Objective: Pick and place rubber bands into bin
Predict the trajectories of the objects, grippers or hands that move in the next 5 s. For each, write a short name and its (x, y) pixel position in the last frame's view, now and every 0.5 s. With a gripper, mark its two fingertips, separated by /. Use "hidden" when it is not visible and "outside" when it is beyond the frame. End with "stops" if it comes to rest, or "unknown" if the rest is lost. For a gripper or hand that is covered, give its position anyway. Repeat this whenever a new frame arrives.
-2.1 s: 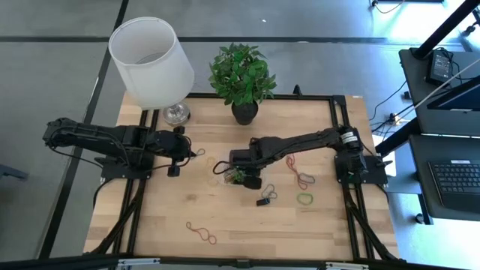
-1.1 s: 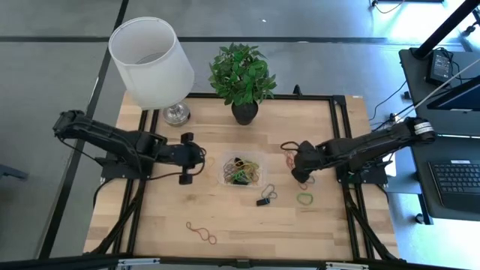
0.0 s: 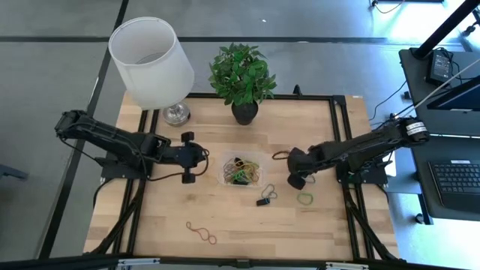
red rubber band: hidden (295, 157) (294, 152) (298, 161) stops
robot's right gripper: (296, 171)/(296, 171) (298, 152)/(298, 152) (304, 143)/(304, 143) (315, 159)/(315, 159) (322, 159)/(324, 157) (302, 164)/(307, 157) (300, 156)/(302, 151) (302, 161)/(304, 156) (295, 157)/(297, 152) (297, 158)/(299, 153) (301, 158)/(301, 158)

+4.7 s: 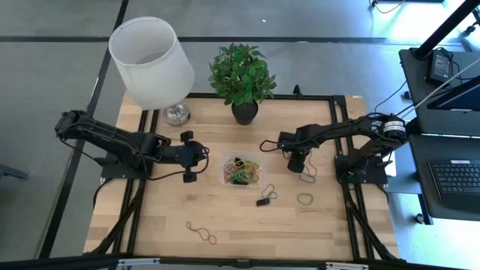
red rubber band: (300, 164) (301, 162) (305, 155) (303, 143) (290, 153) (271, 160) (253, 166) (242, 170) stops
robot's left gripper: (206, 158)/(206, 158) (206, 158)/(206, 158) (206, 158)/(206, 158) (206, 158)/(206, 158) (206, 158)/(206, 158) (206, 158)/(206, 158) (206, 158)/(206, 158) (206, 156)/(206, 157) (203, 147)/(203, 151) (197, 147)/(198, 153) (195, 156)/(196, 159)
robot's right gripper: (298, 158)/(300, 154) (301, 157)/(301, 157) (301, 140)/(301, 140) (301, 131)/(301, 131) (274, 144)/(274, 144) (244, 165)/(244, 165) (243, 173)/(243, 173) (245, 171)/(249, 165) (262, 170)/(266, 165) (285, 185)/(288, 182) (288, 190)/(291, 187)

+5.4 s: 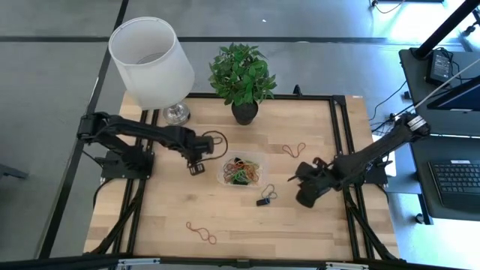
robot's left gripper: (198, 157)/(198, 157) (225, 154)/(225, 154) (241, 167)/(241, 168) (237, 169)/(238, 173) (237, 161)/(238, 167) (235, 164)/(235, 168) (225, 167)/(224, 170) (202, 167)/(202, 167) (191, 161)/(191, 161) (187, 160)/(187, 161) (187, 163)/(187, 163)
robot's right gripper: (298, 187)/(300, 183) (303, 183)/(304, 179) (302, 183)/(303, 180) (299, 185)/(301, 181) (299, 185)/(300, 181) (300, 169)/(302, 167) (308, 177)/(314, 171) (307, 179)/(312, 176) (292, 172)/(292, 172) (250, 164)/(250, 163) (234, 164)/(235, 164)

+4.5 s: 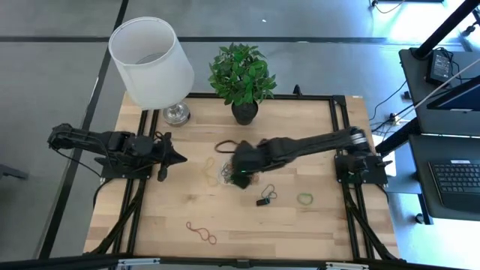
robot's left gripper: (187, 160)/(187, 161) (187, 163)/(187, 163) (187, 163)/(187, 163) (188, 167)/(188, 167) (201, 188)/(201, 188) (204, 221)/(204, 221) (203, 226)/(202, 232) (199, 230)/(199, 231) (205, 219)/(205, 219) (230, 169)/(230, 169) (232, 164)/(232, 164)
robot's right gripper: (247, 164)/(247, 164) (234, 164)/(235, 164) (234, 166)/(238, 159) (246, 170)/(249, 165) (279, 180)/(280, 178) (301, 186)/(303, 184) (303, 191)/(303, 189) (303, 193)/(304, 191) (303, 193)/(304, 191) (299, 195)/(299, 193) (293, 196)/(294, 195)

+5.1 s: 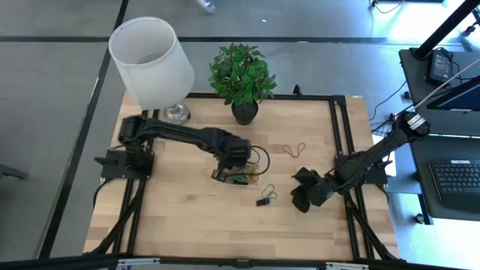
robot's left gripper: (232, 164)/(232, 164) (232, 160)/(230, 164) (227, 144)/(226, 146) (209, 147)/(209, 147) stops
robot's right gripper: (291, 195)/(292, 194) (287, 193)/(287, 193) (282, 195)/(282, 194) (274, 200)/(274, 199) (277, 195)/(278, 194) (274, 197)/(276, 191) (275, 195)/(276, 194) (277, 190)/(277, 190) (266, 162)/(266, 162) (249, 158)/(249, 158) (251, 166)/(251, 165)

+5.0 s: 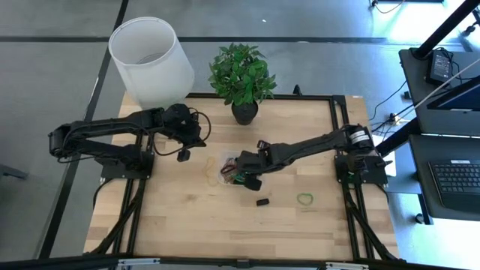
yellow rubber band: (209, 171) (209, 171) (209, 171) (209, 171) (209, 171) hidden hidden hidden (238, 173) stops
robot's left gripper: (206, 146)/(206, 146) (208, 144)/(208, 145) (208, 135)/(208, 141) (208, 152)/(209, 159) (208, 165)/(208, 167) (200, 167)/(200, 168) (226, 159)/(226, 159) (232, 164)/(232, 164) (232, 164)/(233, 168) (231, 155)/(231, 161) (214, 164)/(214, 164)
robot's right gripper: (251, 166)/(251, 165) (258, 165)/(261, 159) (286, 174)/(289, 169) (295, 177)/(298, 171) (298, 176)/(299, 170) (299, 175)/(300, 169) (299, 175)/(300, 169) (298, 176)/(300, 169) (298, 176)/(299, 170) (291, 181)/(292, 175) (271, 195)/(271, 195)

